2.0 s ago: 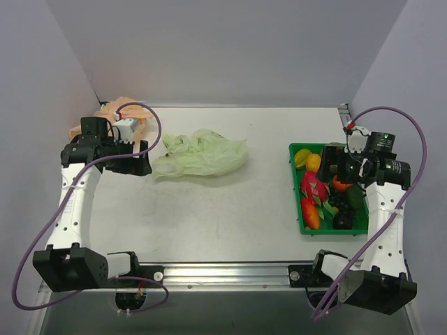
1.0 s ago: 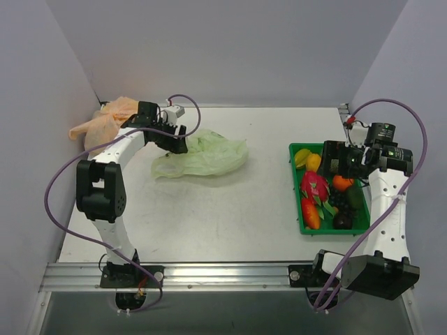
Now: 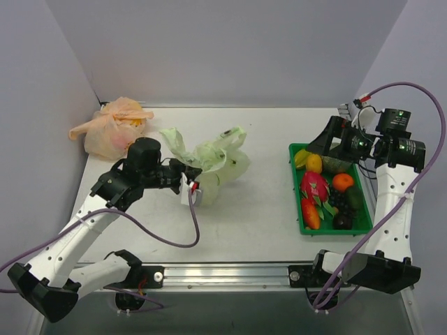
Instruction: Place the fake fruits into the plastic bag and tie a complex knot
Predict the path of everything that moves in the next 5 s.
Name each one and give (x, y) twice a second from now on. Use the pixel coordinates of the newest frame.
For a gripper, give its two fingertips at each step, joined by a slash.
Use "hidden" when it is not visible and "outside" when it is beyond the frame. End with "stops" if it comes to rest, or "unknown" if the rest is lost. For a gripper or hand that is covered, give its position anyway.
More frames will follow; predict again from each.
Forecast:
light green plastic bag: (212, 163) (213, 200) (204, 211) (203, 211) (206, 207) (214, 199) (221, 190) (219, 195) (219, 195) (218, 196) (205, 160)
left gripper: (201, 172)/(201, 170) (208, 188)/(208, 186) (209, 190)/(209, 188) (209, 190)/(209, 188) (210, 181)/(208, 175) (212, 162)/(205, 148) (214, 143)/(203, 121) (233, 153)/(231, 127) (234, 151)/(237, 127) (229, 142)/(230, 139) (182, 94)/(182, 91)
right gripper: (307, 149)/(327, 156) (282, 162)/(300, 169) (263, 175)/(279, 180) (250, 178)/(265, 183) (246, 178)/(258, 181) (251, 178)/(258, 181) (257, 178)/(258, 180) (253, 181)/(255, 183) (251, 184)/(253, 186) (251, 189)/(253, 191) (253, 207)/(254, 209)

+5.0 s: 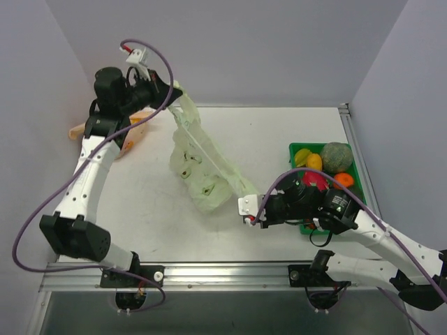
light green plastic bag: (205, 160) (201, 163) (198, 166) (204, 173) (219, 178) (219, 183) (213, 179) (210, 178) (199, 177) (206, 193) (207, 193)
left gripper: (182, 94)/(182, 91) (189, 105)/(189, 103) (197, 117)/(197, 115) (195, 121)/(192, 118) (179, 134)/(164, 123) (182, 184)/(159, 162) (199, 191)/(182, 175) (195, 170)/(194, 167) (178, 157)/(178, 155) (187, 174)/(187, 172) (187, 174)/(187, 172)
right gripper: (253, 207)/(254, 209) (235, 192)/(241, 198) (218, 178)/(228, 187) (208, 166)/(216, 173) (219, 160)/(221, 162) (215, 160)/(217, 162) (218, 156)/(219, 158) (229, 161)/(234, 163) (236, 175)/(252, 177) (233, 182)/(251, 191) (276, 185)/(295, 190)

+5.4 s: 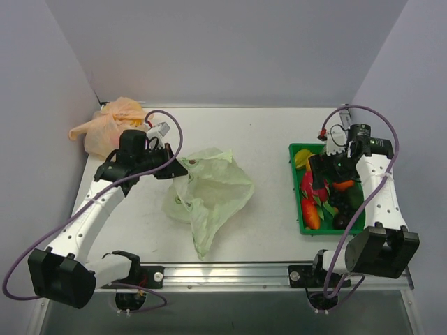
light green plastic bag: (208, 193) (209, 193) (209, 193) (208, 191) (208, 189) (207, 189) (207, 188) (206, 183) (191, 178) (189, 177) (188, 176)
pink dragon fruit: (316, 191) (315, 191) (314, 189) (312, 170) (264, 174) (230, 184) (218, 194) (215, 177) (209, 189) (207, 193) (207, 193)
right gripper: (314, 188)/(333, 189) (309, 191)/(330, 191) (308, 191)/(328, 190) (309, 171)/(325, 170) (264, 176)/(276, 180) (231, 183)/(237, 192) (214, 185)/(222, 196) (210, 175)/(228, 175) (205, 183)/(220, 185) (218, 163)/(231, 168) (220, 190)/(231, 194)

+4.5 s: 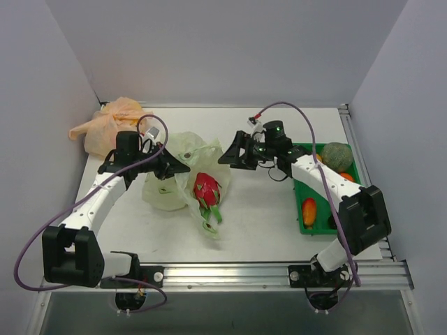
light green plastic bag: (189, 177) (188, 176) (189, 174) (193, 169) (201, 165) (209, 176) (209, 180) (208, 183) stops
pink dragon fruit: (207, 193) (207, 193) (202, 190) (192, 189) (201, 190) (208, 196) stops
red-orange mango: (309, 211) (309, 211) (309, 211) (309, 211) (309, 211) (309, 211) (309, 211) (309, 211) (310, 211) (307, 204) (277, 179)
left gripper: (190, 171)/(190, 169) (191, 170)/(191, 168) (188, 166)/(188, 164) (180, 156)/(180, 154) (173, 148)/(173, 146) (178, 157)/(178, 155) stops
right gripper: (219, 162)/(232, 167) (220, 191)/(231, 196) (218, 190)/(221, 191) (216, 174)/(217, 176) (235, 179)/(236, 181) (262, 166)/(277, 168) (282, 182)/(299, 184) (300, 201)/(317, 203) (305, 206)/(321, 208) (302, 202)/(316, 203) (275, 182)/(285, 186)

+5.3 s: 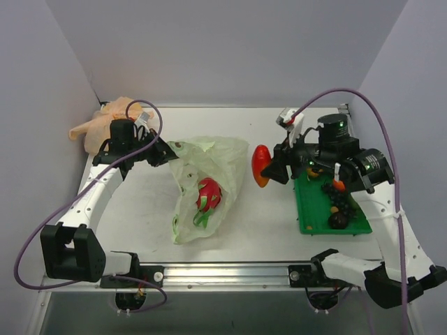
light green plastic bag: (208, 184) (207, 183) (207, 181) (208, 180) (209, 178) (211, 177) (213, 177) (220, 165) (227, 177) (229, 181) (229, 182)
pink dragon fruit: (207, 198) (207, 198) (207, 197) (209, 196) (210, 196) (211, 196) (212, 195) (212, 184) (213, 189) stops
red-orange mango: (261, 165) (196, 191) hidden hidden hidden hidden (222, 169) (216, 168) (223, 166) (227, 167) (227, 167)
left gripper: (177, 158)/(177, 156) (179, 154)/(179, 151) (178, 154)/(183, 147) (173, 164)/(184, 154) (176, 186)/(188, 179) (189, 192)/(195, 188) (201, 193)/(201, 191) (200, 179)/(200, 176) (198, 181)/(198, 179) stops
right gripper: (261, 171)/(269, 177) (198, 192)/(204, 201) (195, 179)/(199, 186) (199, 165)/(204, 170) (198, 163)/(213, 172) (199, 164)/(220, 175) (200, 165)/(224, 176) (215, 158)/(238, 171) (265, 156)/(281, 169) (318, 170)/(336, 171) (313, 162)/(331, 162)

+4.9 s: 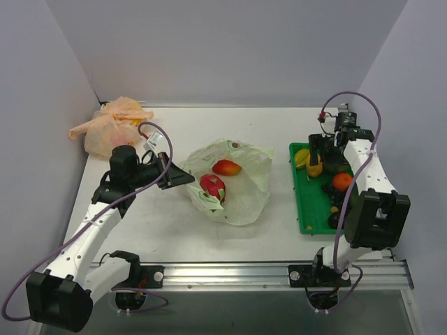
yellow oval fruit: (314, 165) (316, 168) (318, 174) (318, 174) (321, 182) (318, 190) (312, 194) (309, 196) stops
green netted melon: (336, 158) (336, 158) (336, 158) (335, 159) (334, 160) (332, 162) (331, 163) (328, 165) (323, 170) (317, 163) (257, 195)
right gripper: (314, 165)/(332, 165) (312, 160)/(327, 159) (312, 178)/(323, 176) (312, 167)/(319, 165) (312, 172)/(318, 171) (310, 177)/(320, 176) (307, 176)/(322, 175) (312, 174)/(321, 174) (321, 161)/(324, 163) (316, 159)/(319, 161) (273, 186)/(275, 188)

